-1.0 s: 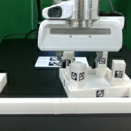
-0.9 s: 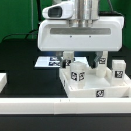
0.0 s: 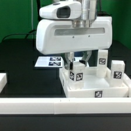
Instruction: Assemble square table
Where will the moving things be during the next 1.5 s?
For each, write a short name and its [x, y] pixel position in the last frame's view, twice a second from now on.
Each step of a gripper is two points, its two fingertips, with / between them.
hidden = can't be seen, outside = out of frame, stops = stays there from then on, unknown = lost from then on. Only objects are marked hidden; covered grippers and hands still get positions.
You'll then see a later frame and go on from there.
white square tabletop: [93, 84] [93, 84] [93, 86] [91, 87]
white table leg: [77, 76] [76, 76] [72, 76] [69, 76]
white table leg: [117, 74] [117, 74] [116, 77] [113, 80]
white table leg: [102, 64] [103, 64] [107, 66] [111, 68]
white table leg: [69, 65] [69, 65] [72, 65] [74, 65]
gripper: [71, 69]/[81, 67] [70, 68]/[81, 68] [69, 68]/[80, 68] [65, 67]/[75, 69]

